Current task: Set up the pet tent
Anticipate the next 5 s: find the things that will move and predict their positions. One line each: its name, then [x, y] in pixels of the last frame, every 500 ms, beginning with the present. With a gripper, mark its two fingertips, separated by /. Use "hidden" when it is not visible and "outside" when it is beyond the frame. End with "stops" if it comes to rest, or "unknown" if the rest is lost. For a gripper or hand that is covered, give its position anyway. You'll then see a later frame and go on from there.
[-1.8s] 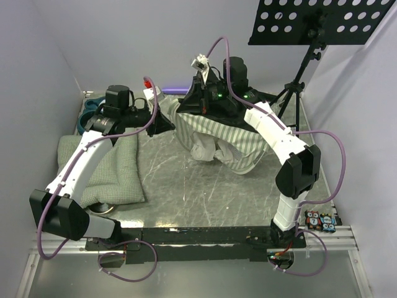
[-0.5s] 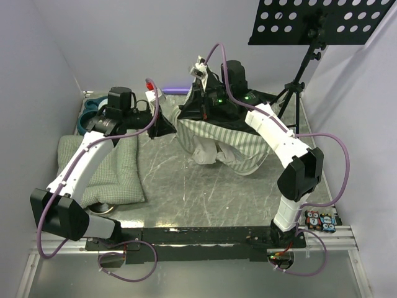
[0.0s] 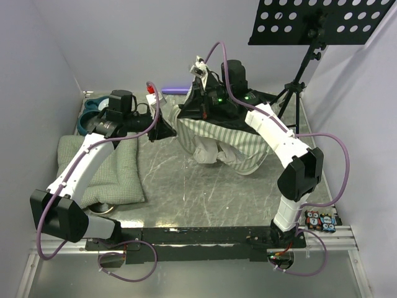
green striped pet tent: [221, 131] [221, 131] [218, 133] [215, 136] [214, 139] [215, 138] [219, 135] [222, 133] [224, 133] [226, 132] [228, 131]
robot's left gripper: [177, 134]/[177, 134] [178, 131]/[178, 131] [177, 130]/[178, 131] [173, 140]/[175, 146] [171, 133]/[173, 137] [173, 133]/[173, 133] [176, 136]/[176, 136] [180, 138]/[180, 138] [179, 142]/[179, 142] [183, 142]/[183, 142] [185, 144]/[185, 144]
robot's right gripper: [176, 116]/[176, 116] [177, 119]/[177, 119] [179, 121]/[179, 121] [176, 122]/[176, 122] [176, 120]/[176, 120] [177, 121]/[177, 121] [179, 121]/[179, 118] [180, 126]/[180, 126] [181, 125]/[181, 125] [182, 129]/[182, 129] [183, 130]/[183, 130]

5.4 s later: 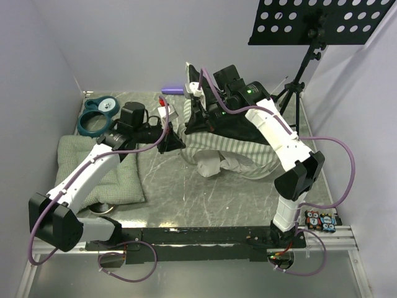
green striped pet tent: [229, 132] [230, 132] [194, 125] [178, 122] [163, 135] [149, 156] [150, 156] [152, 152] [151, 152] [154, 153] [158, 154]
robot's left gripper: [186, 146]/[186, 146] [183, 141]/[183, 141] [146, 136]/[147, 137] [116, 138]/[128, 153] [95, 81]/[114, 96] [168, 83]/[182, 92] [138, 88]/[156, 93] [148, 114]/[162, 113] [160, 114]/[173, 115] [170, 120]/[178, 119] [178, 113]/[178, 114]
robot's right gripper: [184, 133]/[184, 133] [186, 136]/[185, 132] [193, 121]/[194, 101] [223, 118]/[232, 109] [202, 143]/[201, 132] [199, 166]/[196, 156] [200, 164]/[198, 160] [200, 166]/[199, 164] [200, 165]/[199, 164] [200, 166]/[200, 165] [214, 162]/[212, 144]

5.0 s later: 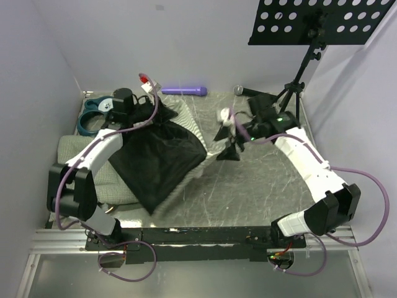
green striped pet tent: [158, 154] [176, 144] [167, 127] [172, 145] [174, 147] [174, 148] [172, 146] [175, 145] stops
robot's left gripper: [177, 113]/[178, 113] [170, 104]/[170, 105] [174, 85]/[174, 86] [189, 118]/[189, 119] [191, 122]/[191, 122] [192, 124]/[192, 124] [192, 116]/[192, 117] [184, 95]/[184, 96] stops
robot's right gripper: [216, 159]/[214, 141] [228, 149]/[230, 126] [228, 145]/[233, 123] [231, 67]/[245, 47] [217, 68]/[222, 45] [209, 63]/[211, 49] [206, 54]/[206, 54] [205, 88]/[205, 88] [204, 98]/[204, 98] [200, 104]/[200, 104] [200, 104]/[200, 104]

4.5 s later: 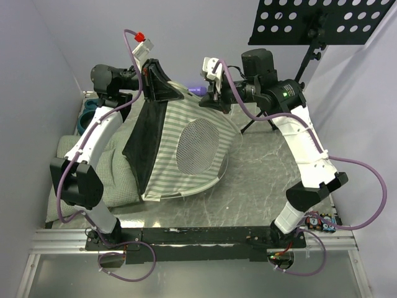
robot's left gripper: [183, 94]/[183, 95] [182, 96]/[182, 96] [184, 99]/[184, 99] [183, 101]/[183, 102] [185, 104]/[185, 105] [186, 105]/[186, 105] [186, 106]/[186, 107] [186, 101]/[185, 102] [187, 95]/[187, 96] [186, 102]/[186, 102] [188, 105]/[188, 105]

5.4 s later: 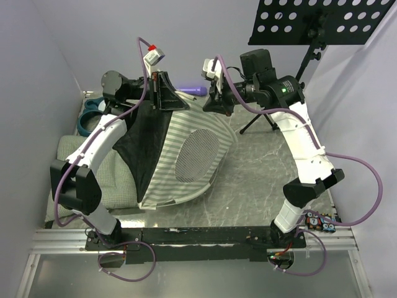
green striped pet tent: [172, 149] [172, 150] [174, 151] [172, 148] [171, 136] [172, 128] [173, 121] [167, 128] [168, 132] [169, 129] [167, 128]
robot's left gripper: [190, 106]/[190, 106] [196, 108]/[196, 109] [202, 115]/[202, 116] [198, 116]/[198, 117] [185, 89]/[185, 90] [179, 78]/[179, 78] [178, 75]/[178, 75] [165, 65]/[170, 68] [99, 40]/[123, 49] [168, 74]/[175, 104] [193, 125]/[194, 143]
robot's right gripper: [204, 109]/[204, 109] [206, 111]/[206, 111] [207, 111]/[207, 111] [209, 125]/[212, 114] [226, 122]/[236, 105] [226, 174]/[231, 154] [216, 163]/[220, 147] [217, 147]/[217, 147] [217, 138]/[217, 138] [216, 128]/[216, 128] [210, 125]/[210, 125]

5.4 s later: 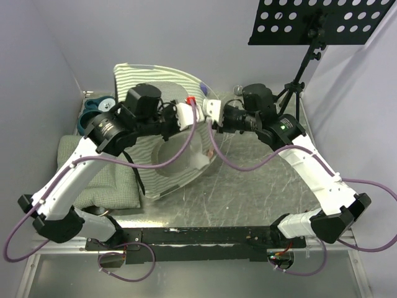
green striped pet tent: [165, 127] [167, 101] [184, 98] [185, 98] [187, 108] [186, 107] [198, 111] [207, 114] [209, 113] [212, 113] [213, 112]
green checked cushion: [97, 174] [97, 174] [97, 174] [97, 174] [97, 174] [97, 174] [97, 174] [100, 175] [109, 178] [117, 182] [123, 184]
robot's left gripper: [187, 122]/[187, 122] [155, 71]/[155, 71] [172, 86]/[172, 86] [175, 102]/[175, 102] [173, 119]/[173, 119] [169, 110]/[170, 112] [151, 100]/[162, 103] [98, 119]/[117, 116] [123, 172]/[139, 175] [149, 181]/[157, 192] [88, 154]/[108, 151]
robot's right gripper: [208, 123]/[209, 115] [213, 92]/[231, 67] [217, 113]/[233, 92] [220, 133]/[233, 115] [231, 115]/[246, 102] [231, 97]/[231, 97] [228, 96]/[228, 96] [217, 102]/[235, 92] [207, 131]/[219, 116] [212, 155]/[222, 138] [187, 176]/[189, 160]

